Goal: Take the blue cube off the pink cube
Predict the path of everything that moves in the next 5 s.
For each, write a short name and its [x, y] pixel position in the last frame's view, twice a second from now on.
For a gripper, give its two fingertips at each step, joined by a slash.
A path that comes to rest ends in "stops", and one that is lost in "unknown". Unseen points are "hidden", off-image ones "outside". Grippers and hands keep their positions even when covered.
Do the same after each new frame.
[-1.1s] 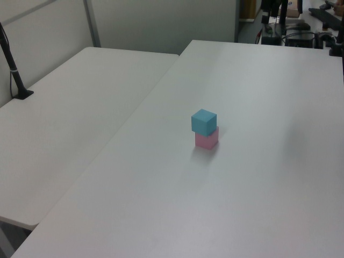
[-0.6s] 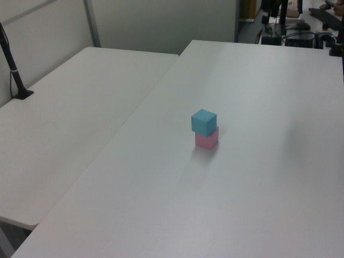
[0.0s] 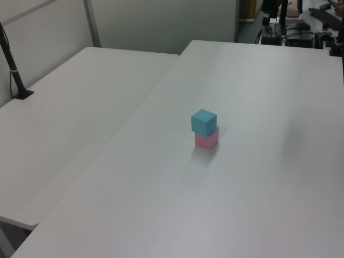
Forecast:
blue cube: [204, 123] [204, 123] [204, 123] [204, 123] [204, 123] [204, 123] [207, 102] [241, 77] [265, 71] [271, 77] [272, 80]
black robot gripper: [266, 24]/[274, 17] [259, 41]/[264, 29] [228, 75]/[236, 65] [211, 109]/[222, 98] [204, 123]/[216, 110] [202, 127]/[212, 113] [208, 104]/[214, 95] [244, 78]/[246, 71] [269, 72]/[270, 66] [276, 79]/[278, 72] [276, 68]/[280, 59]

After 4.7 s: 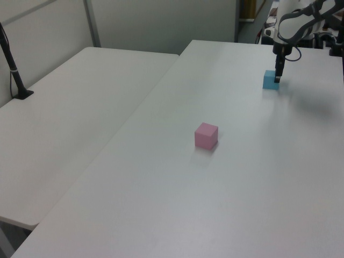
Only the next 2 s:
black robot gripper: [277, 82]/[279, 75] [276, 56]/[281, 47] [270, 31]/[282, 28] [267, 27]/[278, 21] [260, 27]/[268, 20]

